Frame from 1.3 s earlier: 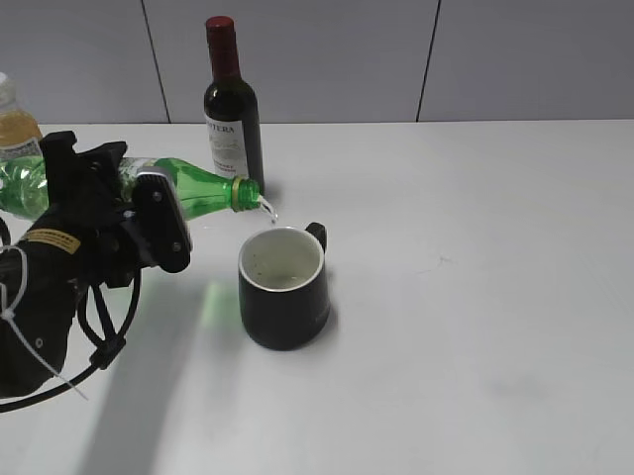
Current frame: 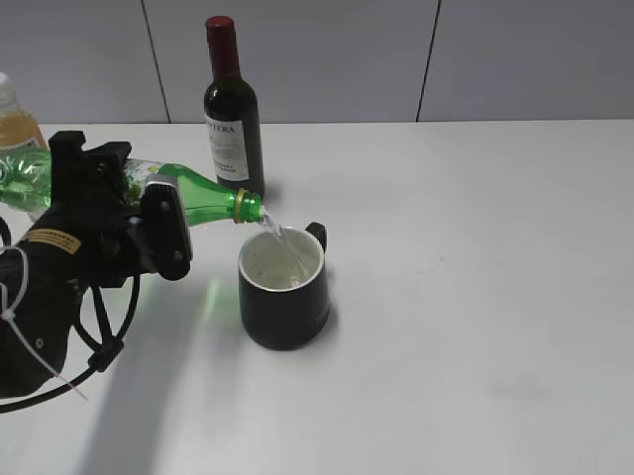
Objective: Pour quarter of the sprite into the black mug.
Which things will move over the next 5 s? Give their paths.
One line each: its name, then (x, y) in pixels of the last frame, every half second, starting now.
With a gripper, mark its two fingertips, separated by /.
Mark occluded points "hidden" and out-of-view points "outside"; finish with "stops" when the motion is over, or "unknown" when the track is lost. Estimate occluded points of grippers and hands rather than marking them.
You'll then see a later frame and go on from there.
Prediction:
green Sprite bottle: (119, 188) (119, 186) (131, 181) (132, 163) (121, 147) (107, 131) (107, 101) (131, 118) (128, 135) (128, 141) (132, 147)
robot's left gripper: (121, 150)/(132, 193) (117, 148)/(135, 191) (125, 148)/(154, 187) (124, 144)/(166, 175) (109, 142)/(157, 156) (105, 133)/(150, 142) (111, 97)/(153, 106) (131, 120)/(169, 128) (124, 136)/(162, 143) (126, 143)/(163, 147) (129, 136)/(176, 142)

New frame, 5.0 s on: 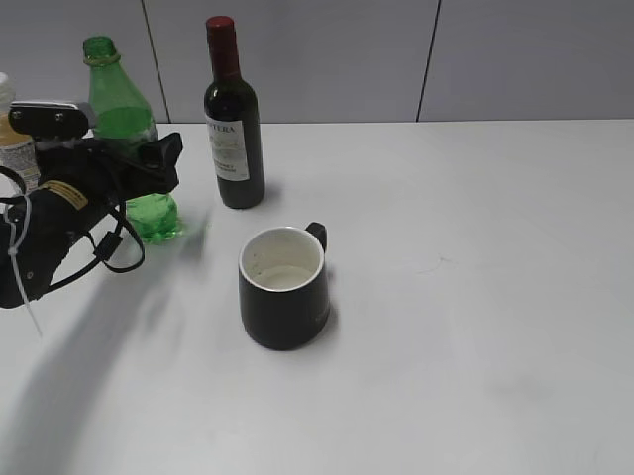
robot's left gripper: (129, 136)/(176, 142) (125, 143)/(173, 151) (99, 186)/(150, 194) (51, 151)/(110, 160) outside/(29, 96) outside outside outside outside outside outside

